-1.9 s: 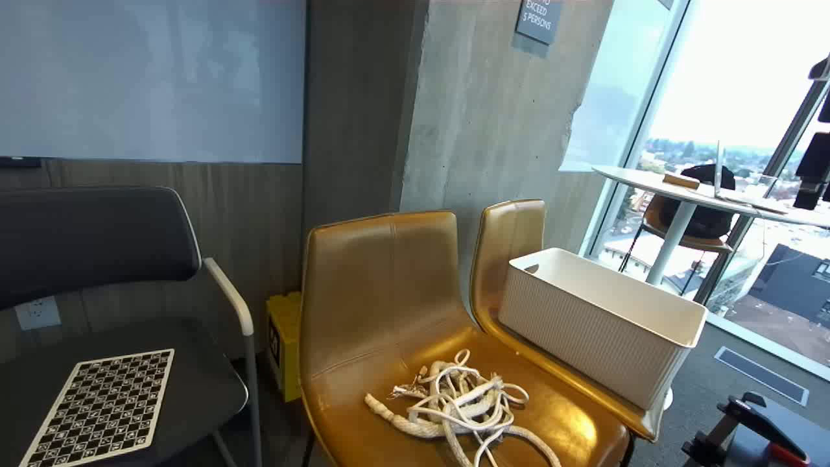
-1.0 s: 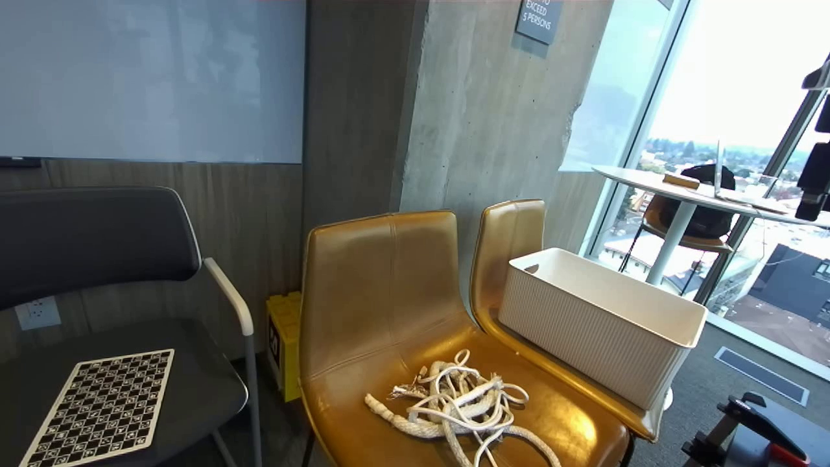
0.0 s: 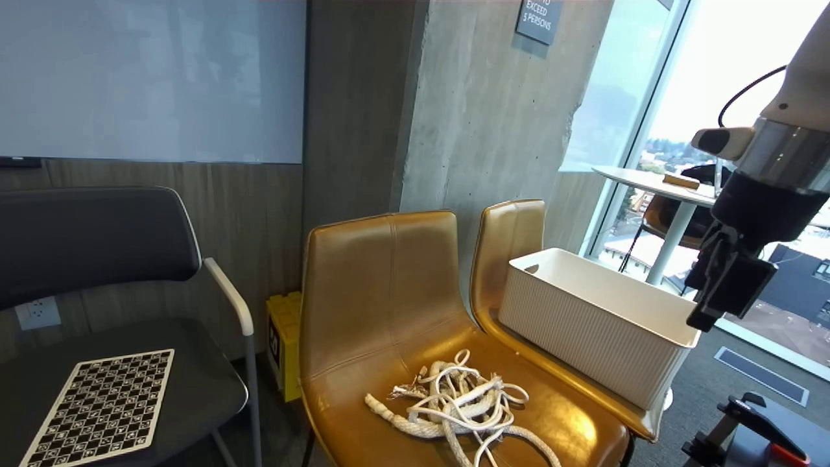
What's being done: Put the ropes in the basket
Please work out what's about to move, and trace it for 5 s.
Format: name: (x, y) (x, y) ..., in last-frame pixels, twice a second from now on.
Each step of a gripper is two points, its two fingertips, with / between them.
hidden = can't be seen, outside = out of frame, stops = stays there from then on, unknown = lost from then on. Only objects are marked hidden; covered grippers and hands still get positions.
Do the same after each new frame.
thick white rope: (459, 423) (459, 423) (459, 423) (457, 423) (454, 423) (452, 422) (455, 418) (462, 411) (469, 379) (476, 335) (483, 291)
long thin white rope: (468, 402) (468, 402) (468, 402) (461, 405) (455, 408) (449, 410) (452, 405) (458, 397) (470, 356) (484, 299) (497, 242)
gripper: (693, 286)/(697, 323) (579, 292)/(572, 333) (529, 316)/(516, 349) (515, 373)/(504, 411) (492, 401)/(485, 446) (473, 396)/(468, 443) (488, 400)/(486, 425) (496, 398)/(496, 399) (503, 390)/(503, 390) (501, 319)/(501, 319) (522, 201)/(522, 201)

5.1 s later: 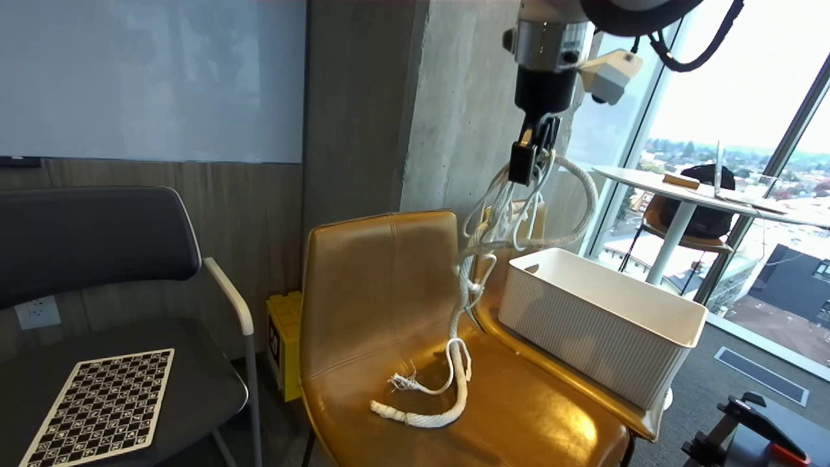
thick white rope: (484, 285) (558, 218) (632, 150) (638, 172) (625, 196) (605, 242) (593, 265) (553, 319) stops
long thin white rope: (499, 235) (583, 163) (667, 91) (674, 124) (652, 143) (638, 196) (625, 222) hidden hidden hidden hidden
short frayed white rope: (437, 372) (442, 383) (447, 393) stops
gripper: (528, 184)/(528, 184) (607, 80)/(607, 80) (700, 33)/(700, 33) (699, 65)/(699, 65) (680, 92)/(680, 92) (661, 151)/(661, 151) (658, 176)/(655, 176) (663, 176)/(648, 179) (639, 202)/(624, 212) (626, 231)/(625, 255) (603, 266)/(620, 308)

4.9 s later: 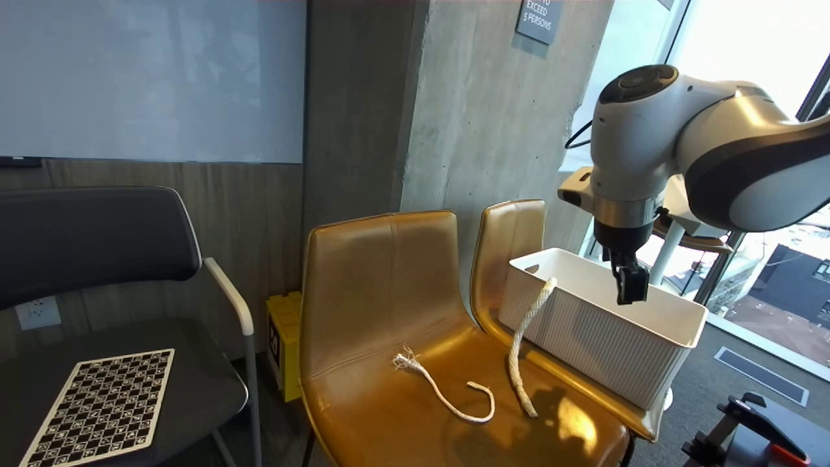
thick white rope: (550, 323) (550, 323) (550, 323) (550, 323) (550, 323) (554, 310) (558, 295) (572, 284) (598, 279) (624, 273) hidden
gripper: (607, 259)/(622, 299) (563, 277)/(586, 325) (536, 255)/(556, 296) (539, 268)/(557, 304) (538, 282)/(556, 315) (547, 286)/(554, 300) (559, 271)/(561, 275) (601, 203)/(603, 207) (655, 172)/(656, 175) (659, 221)/(659, 223) (648, 225)/(648, 227)

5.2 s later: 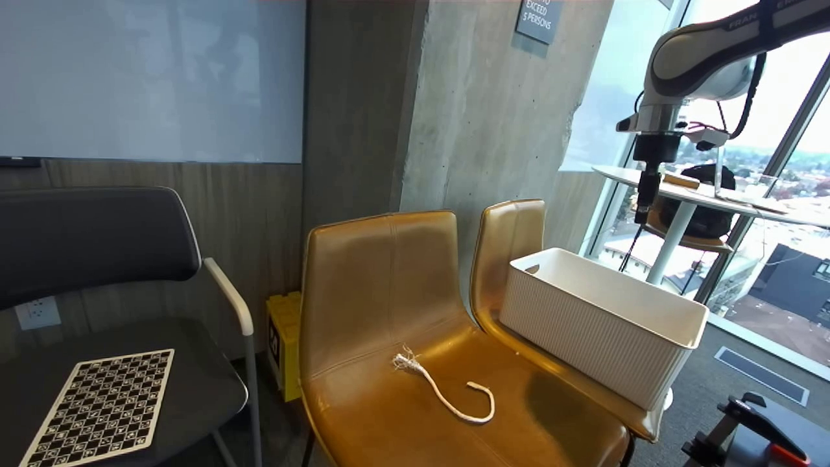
short frayed white rope: (447, 393) (447, 393) (447, 393) (447, 393) (447, 393) (447, 392) (448, 390) (448, 385) (447, 381) (446, 378) (463, 349)
gripper: (641, 220)/(641, 224) (608, 231)/(607, 245) (567, 282)/(564, 310) (513, 311)/(505, 348) (489, 337)/(477, 371) (485, 376)/(474, 412) (485, 389)/(474, 426) (484, 401)/(478, 421) (481, 406)/(481, 406) (480, 385)/(480, 385) (486, 314)/(486, 314)

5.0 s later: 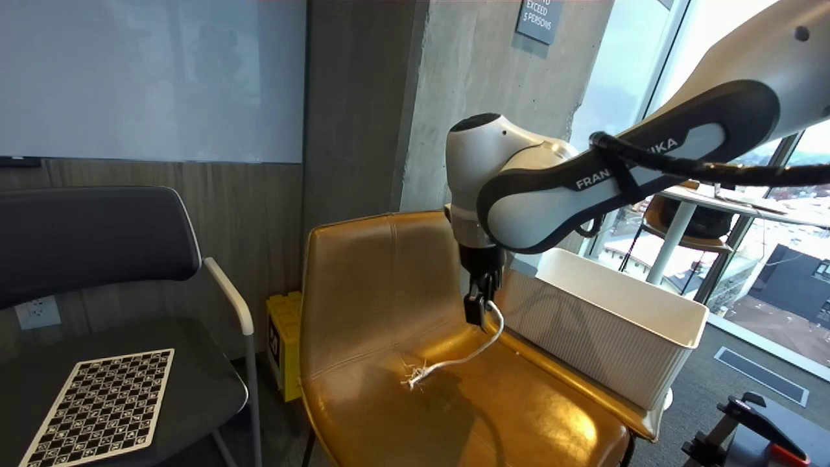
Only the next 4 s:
short frayed white rope: (463, 349) (515, 283) (572, 218) (611, 206) (626, 245) (634, 262) hidden hidden hidden
gripper: (486, 314)/(486, 314) (518, 235)/(518, 235) (585, 149)/(585, 149) (627, 155)/(627, 155) (637, 212)/(637, 212) (636, 236)/(635, 237) (639, 232)/(628, 236) (643, 231)/(624, 237) (645, 236)/(626, 242)

